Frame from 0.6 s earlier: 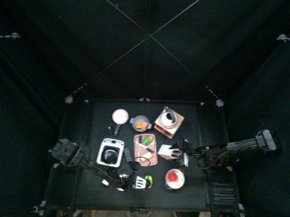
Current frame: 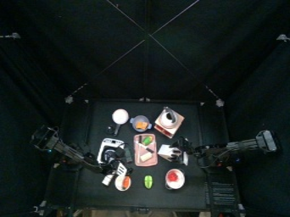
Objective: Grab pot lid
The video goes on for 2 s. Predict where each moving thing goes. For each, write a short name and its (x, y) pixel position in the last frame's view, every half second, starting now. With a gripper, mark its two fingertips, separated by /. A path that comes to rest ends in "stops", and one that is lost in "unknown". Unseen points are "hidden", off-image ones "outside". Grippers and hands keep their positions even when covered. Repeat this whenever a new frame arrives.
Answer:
robot's left gripper: (126, 164)/(132, 169) (121, 154)/(126, 161) (113, 148)/(118, 157) (109, 148)/(112, 158) (107, 148)/(110, 158)

